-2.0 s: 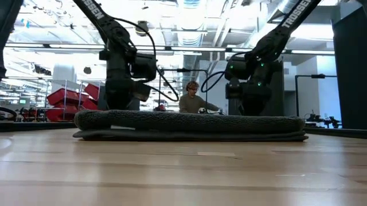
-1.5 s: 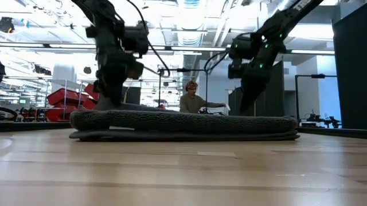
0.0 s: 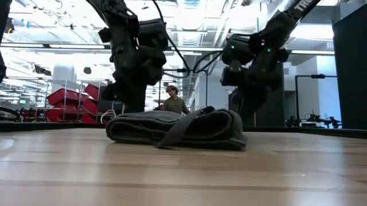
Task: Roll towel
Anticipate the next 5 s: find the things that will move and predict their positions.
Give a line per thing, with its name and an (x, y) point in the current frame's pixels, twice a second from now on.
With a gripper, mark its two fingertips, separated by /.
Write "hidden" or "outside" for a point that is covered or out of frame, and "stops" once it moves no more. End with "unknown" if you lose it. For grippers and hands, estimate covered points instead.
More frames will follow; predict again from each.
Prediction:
gray towel: (177, 129) (228, 129) (228, 129) (239, 129) (240, 129) (231, 129) (223, 129) (216, 129) (201, 130) (185, 131) (169, 130)
robot's left gripper: (137, 115)/(141, 112) (186, 104)/(192, 98) (176, 86)/(179, 85) (156, 117)/(158, 116) (169, 103)/(170, 103) (144, 134)/(144, 134) (144, 93)/(144, 93) (134, 136)/(134, 136) (131, 110)/(131, 110) (115, 139)/(115, 139) (119, 103)/(119, 103)
robot's right gripper: (236, 124)/(234, 126) (227, 103)/(226, 103) (244, 103)/(240, 109) (277, 136)/(271, 139) (258, 101)/(256, 106) (280, 146)/(278, 148) (234, 75)/(234, 82) (183, 136)/(183, 136) (199, 77)/(199, 77) (221, 148)/(221, 148) (239, 91)/(239, 91)

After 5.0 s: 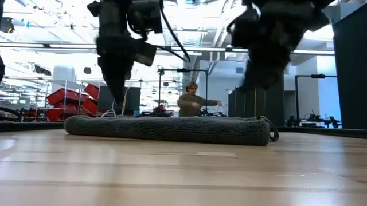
gray towel: (169, 130) (180, 130) (190, 130) (201, 130) (204, 130) (208, 130) (213, 130) (222, 130) (229, 130) (242, 129) (245, 129)
robot's left gripper: (119, 103)/(119, 103) (66, 136)/(66, 136) (90, 96)/(90, 96) (91, 81)/(86, 80) (104, 127)/(87, 135) (92, 144)/(91, 145) (87, 105)/(87, 105) (117, 116)/(106, 119) (115, 137)/(110, 142) (107, 124)/(107, 124) (110, 61)/(110, 61)
robot's right gripper: (239, 91)/(239, 91) (228, 145)/(228, 145) (279, 110)/(279, 110) (348, 86)/(338, 89) (323, 140)/(299, 131) (302, 154)/(296, 149) (343, 138)/(342, 138) (334, 134)/(334, 134) (334, 134)/(334, 134) (363, 125)/(362, 125) outside

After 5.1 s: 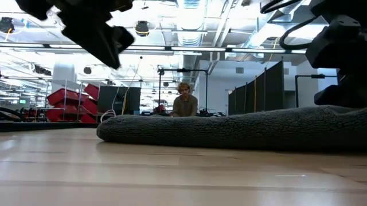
gray towel: (245, 129) (246, 131) (251, 131) (217, 116) (212, 115) (212, 118) (211, 120) (211, 122) (209, 123) (208, 123) (191, 120)
robot's left gripper: (116, 66)/(113, 65) (122, 135)/(100, 141) (121, 151)/(120, 152) (69, 114)/(67, 113) (59, 107)/(58, 105) (66, 111)/(66, 109) (70, 103)/(70, 101) (71, 110)/(71, 107) (62, 109)/(62, 106) (62, 108)/(62, 106) (40, 102)/(28, 88)
robot's right gripper: outside outside outside outside outside outside outside outside/(300, 20) (215, 115)/(203, 104) (196, 140)/(196, 128) (178, 112)/(178, 112)

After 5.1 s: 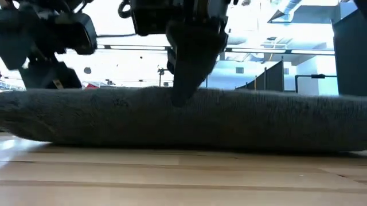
gray towel: (186, 120) (183, 115) (181, 111) (183, 111) (182, 112) (183, 111) (182, 112) (157, 106) (140, 114) (127, 118) (124, 119)
robot's left gripper: (36, 94)/(21, 76) (56, 23)/(37, 4) (81, 35)/(55, 11) (99, 54)/(96, 52) (123, 76)/(120, 75) (129, 73)/(114, 70) (123, 99)/(112, 101) (105, 80)/(103, 78) (83, 118)/(81, 116) (83, 132)/(82, 130) (88, 135)/(87, 133)
robot's right gripper: (178, 106)/(178, 106) (161, 75)/(161, 76) (171, 87)/(171, 88) (162, 87)/(162, 88) (163, 86)/(163, 88) (159, 85)/(158, 86) (158, 85)/(158, 86) (161, 80)/(161, 82) (158, 97)/(158, 97) (170, 99)/(168, 105) (230, 37)/(209, 49)

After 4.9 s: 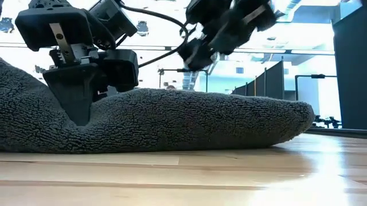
gray towel: (124, 119) (125, 119) (126, 119) (124, 118) (122, 118) (118, 101) (111, 108) (107, 114) (109, 115) (118, 113) (126, 110)
robot's left gripper: (87, 135)/(86, 133) (85, 134)/(84, 132) (94, 131)/(93, 129) (103, 130)/(102, 128) (105, 130)/(104, 129) (56, 67)/(54, 64) (38, 83)/(36, 81) (31, 134)/(29, 133) (36, 143)/(34, 142) (46, 135)/(44, 134) (75, 105)/(74, 103)
robot's right gripper: (208, 49)/(190, 60) (245, 52)/(214, 55) (220, 74)/(198, 75) (180, 125)/(166, 103) (176, 133)/(174, 132) (153, 74)/(152, 77) (138, 97)/(137, 99) (137, 115)/(137, 117) (145, 106)/(142, 120) (175, 70)/(163, 80) (202, 36)/(192, 41)

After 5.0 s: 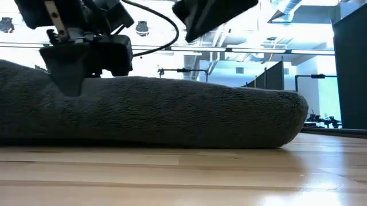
gray towel: (126, 110) (117, 108) (104, 102) (102, 98) (97, 96) (93, 97) (95, 107) (98, 106) (92, 104) (89, 102) (90, 101)
robot's left gripper: (75, 105)/(74, 103) (93, 96)/(93, 94) (110, 89)/(110, 87) (118, 79)/(118, 77) (119, 63)/(118, 61) (119, 64)/(118, 62) (50, 115)/(49, 102) (73, 96)/(73, 96) (94, 55)/(95, 48) (61, 75)/(60, 58) (48, 80)/(52, 54)
robot's right gripper: (202, 36)/(192, 41) (175, 34)/(171, 35) (152, 51)/(143, 52) (144, 74)/(142, 61) (146, 81)/(141, 69) (148, 92)/(138, 93) (167, 110)/(165, 110) (165, 105)/(163, 106) (151, 98)/(149, 98) (142, 93)/(141, 94) (142, 93)/(141, 94)

